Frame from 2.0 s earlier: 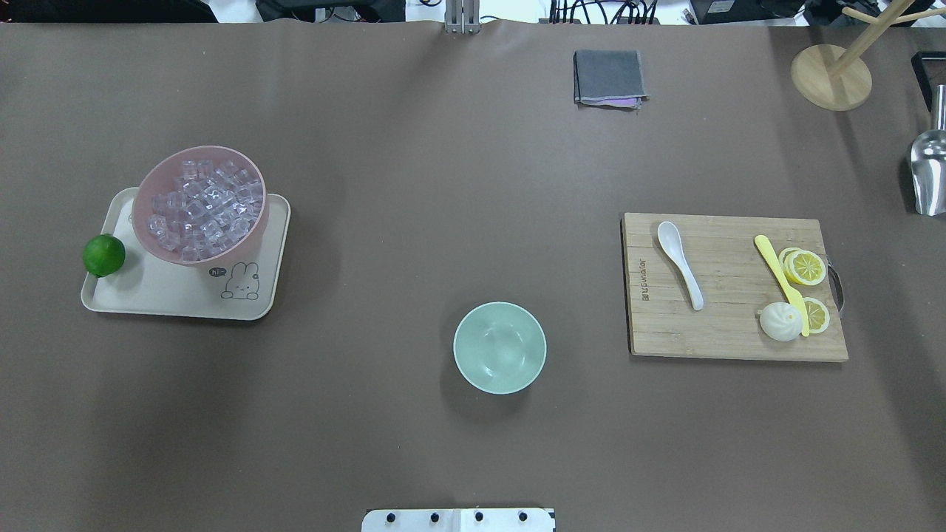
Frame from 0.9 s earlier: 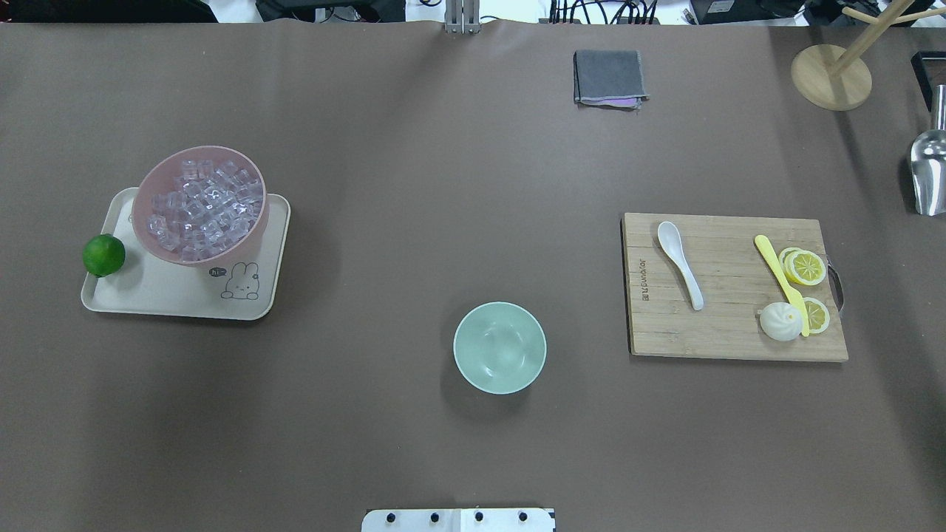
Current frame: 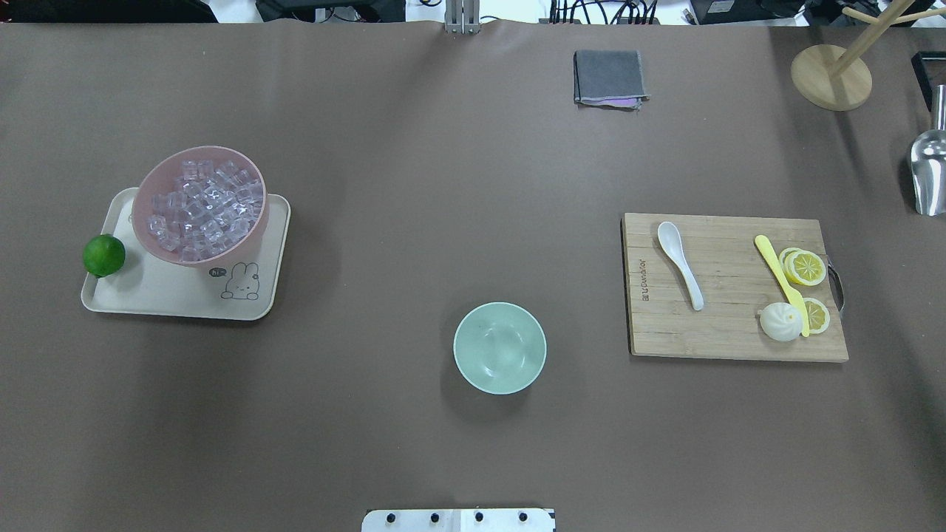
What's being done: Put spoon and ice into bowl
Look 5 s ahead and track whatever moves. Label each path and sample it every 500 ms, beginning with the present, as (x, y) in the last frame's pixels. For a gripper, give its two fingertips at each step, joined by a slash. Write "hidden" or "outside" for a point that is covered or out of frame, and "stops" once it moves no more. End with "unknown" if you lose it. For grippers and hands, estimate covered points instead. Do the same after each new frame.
clear ice cube: (226, 232) (226, 232) (226, 232) (226, 232) (226, 232) (226, 232) (226, 232) (226, 231) (229, 226) (258, 219) (355, 254)
robot's left gripper: outside outside/(27, 166) (113, 186)/(161, 194) (171, 199)/(223, 205) (195, 218)/(235, 224) (199, 225)/(238, 231) (201, 226)/(235, 232) (207, 227)/(233, 231) (212, 224)/(232, 227) (242, 204)/(261, 204) (355, 254)/(374, 250)
robot's right gripper: outside (866, 192)/(919, 181) (755, 208)/(811, 203) (733, 216)/(790, 213) stops

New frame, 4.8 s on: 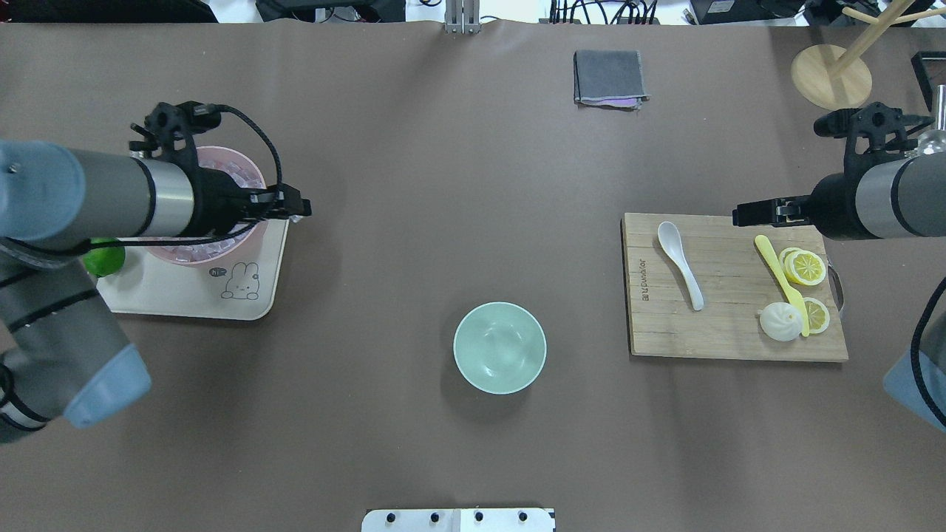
clear ice cube: (299, 216) (429, 304) (487, 336) (501, 356) (506, 361) stops
robot's left gripper: (296, 215)/(314, 211) (424, 302)/(444, 298) (472, 328)/(491, 324) (469, 330)/(500, 324) (429, 296)/(482, 284) (231, 209)/(285, 207) outside outside outside stops
robot's right gripper: (735, 218)/(792, 215) (736, 218)/(793, 215) (737, 216)/(794, 213) (736, 216)/(793, 213) (731, 218)/(788, 215) (715, 234)/(772, 227) (698, 249)/(754, 241) (681, 266)/(735, 256) (658, 274)/(707, 260) (665, 272)/(699, 262) (675, 273)/(700, 267)

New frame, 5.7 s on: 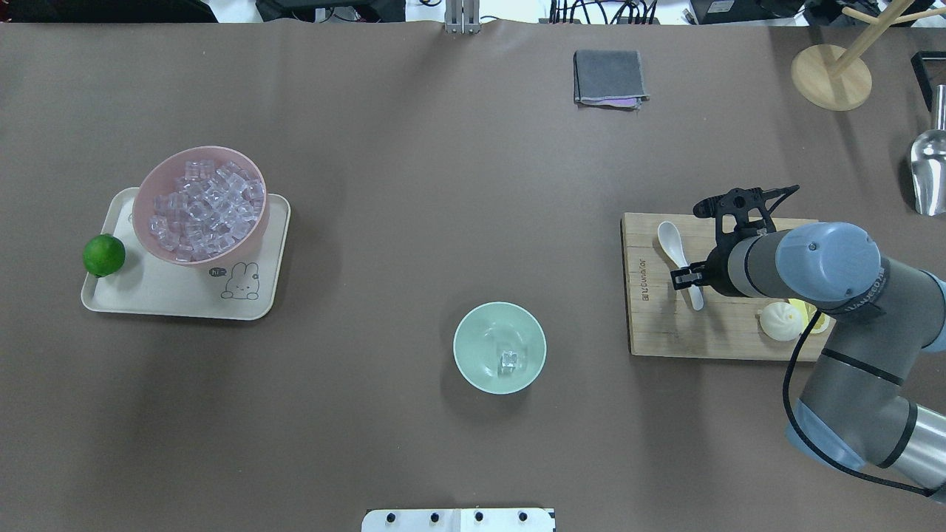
white spoon: (680, 262) (680, 262) (679, 261) (677, 261) (656, 262) (612, 274) (555, 299) (531, 325) (512, 348) (507, 366) (507, 366)
robot's right gripper: (676, 276)/(701, 271) (673, 280)/(695, 275) (674, 283)/(695, 278) (676, 283)/(690, 280) (660, 280)/(670, 278) (613, 303)/(622, 298) (564, 326)/(573, 319) (543, 350)/(552, 343) (530, 377)/(541, 367) (507, 368)/(556, 334) (567, 260)/(626, 239)

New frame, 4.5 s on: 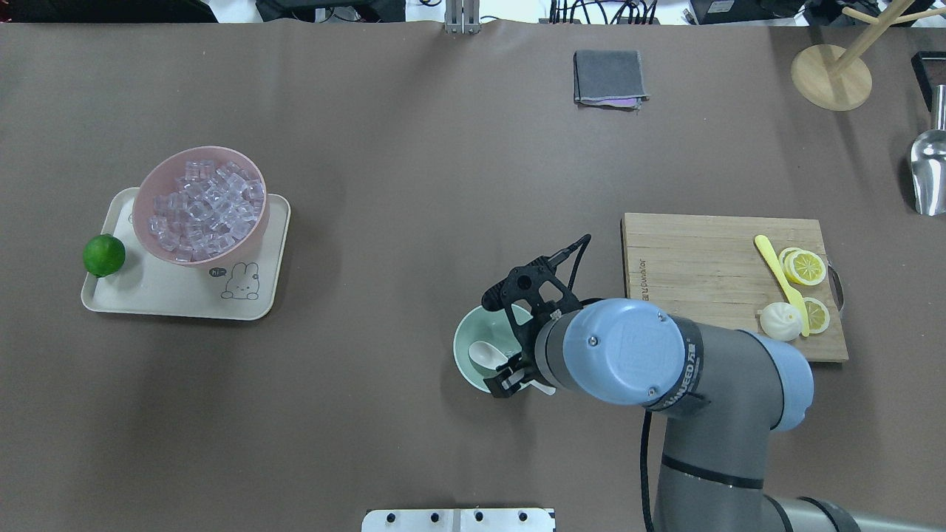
robot's right gripper: (507, 369)/(555, 335) (566, 262)/(625, 240) (713, 162)/(776, 149) (914, 153)/outside outside outside outside stops

